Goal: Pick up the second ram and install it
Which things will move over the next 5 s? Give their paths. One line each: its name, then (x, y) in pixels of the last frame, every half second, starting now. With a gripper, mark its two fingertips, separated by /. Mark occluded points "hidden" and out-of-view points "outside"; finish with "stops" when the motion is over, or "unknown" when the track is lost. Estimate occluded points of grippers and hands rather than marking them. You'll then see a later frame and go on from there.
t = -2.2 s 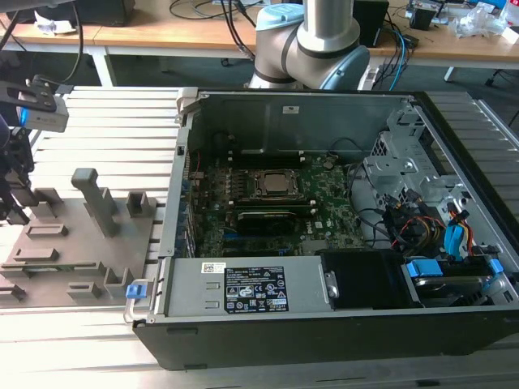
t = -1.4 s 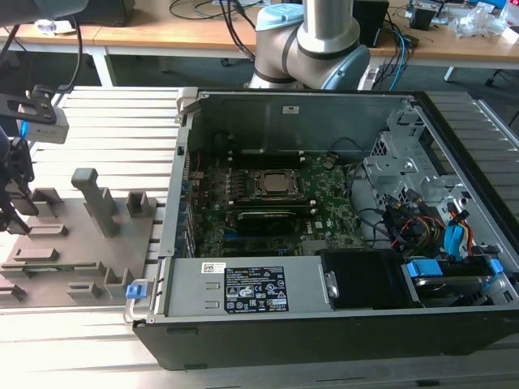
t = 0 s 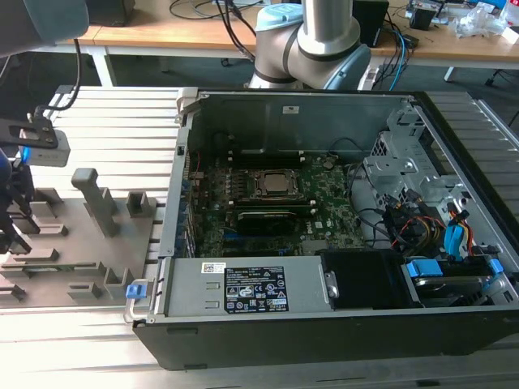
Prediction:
gripper: (28, 241)/(20, 259) (29, 244)/(22, 262) (31, 248)/(23, 266) (34, 250)/(27, 267) (37, 251)/(31, 268) (40, 254)/(34, 271) (44, 259)/(39, 276) (48, 264)/(43, 280) (51, 268)/(46, 284) (50, 273)/(48, 279) (49, 275)/(49, 277)

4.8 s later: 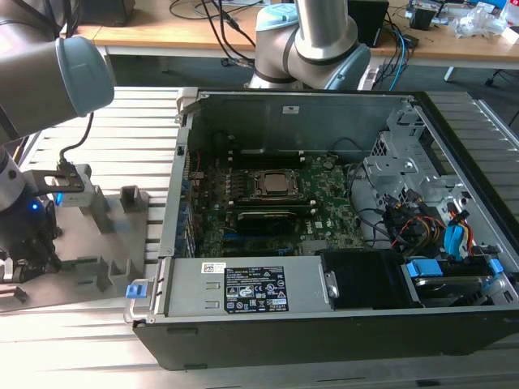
green RAM stick: (50, 267) (50, 267) (50, 267) (50, 267) (50, 266) (50, 266) (49, 264) (47, 262) (46, 260) stops
gripper: (49, 275)/(49, 277) (50, 275)/(49, 277) (50, 275)/(49, 278) (50, 275)/(49, 278) (50, 275)/(49, 278) (50, 275)/(49, 277) (48, 273)/(47, 275) (45, 270)/(45, 273) (44, 268)/(43, 271) stops

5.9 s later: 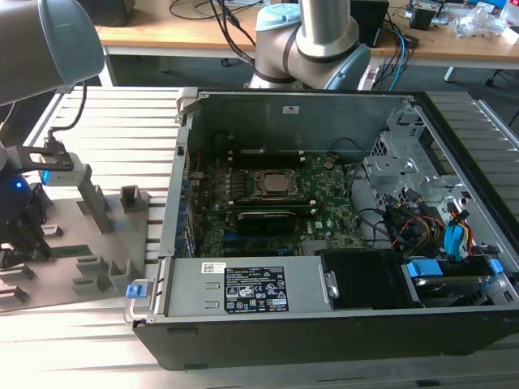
green RAM stick: (42, 254) (40, 251) (38, 248) (35, 244) (32, 241) (29, 238) (25, 234) (21, 229) (17, 224) (14, 220) (11, 216)
gripper: (39, 262)/(38, 265) (37, 260)/(36, 263) (34, 256)/(33, 259) (32, 254)/(31, 257) (28, 249)/(27, 252) (25, 246)/(24, 249) (21, 242)/(20, 245) (17, 237)/(16, 240) (14, 233)/(13, 236) (9, 228)/(8, 231) (7, 225)/(6, 228)

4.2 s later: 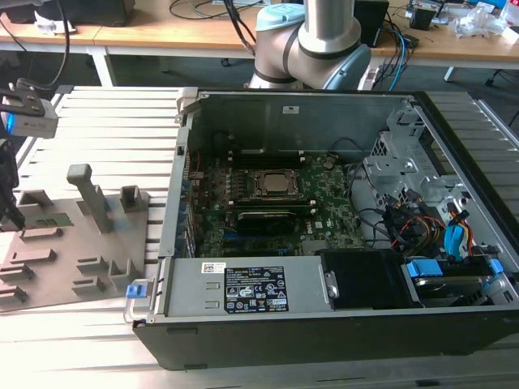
green RAM stick: (15, 222) (12, 219) (9, 215) (6, 210) (3, 206) (0, 201) (0, 191) (0, 181) (0, 172) stops
gripper: (12, 231)/(11, 234) (8, 226)/(7, 229) (5, 223)/(4, 226) (1, 219)/(0, 221) outside outside outside outside outside outside outside

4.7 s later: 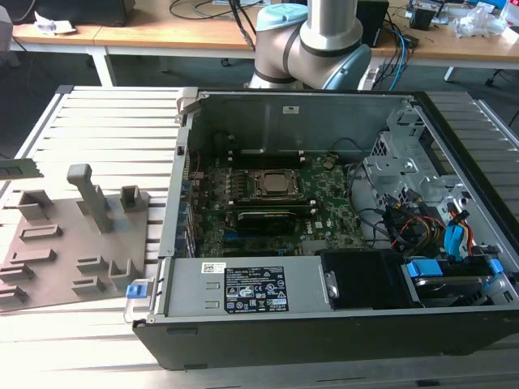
green RAM stick: (0, 172) (3, 172) (13, 172) (35, 172) (58, 172) (81, 172) (104, 172) (126, 171) (143, 171) (163, 171) (182, 171)
gripper: outside outside (11, 180)/(10, 183) (30, 179)/(28, 182) (57, 179)/(56, 182) (81, 178)/(80, 181) (105, 177)/(105, 180) (129, 177)/(128, 180) (149, 176)/(149, 179) (163, 176)/(163, 179) (189, 175)/(189, 178)

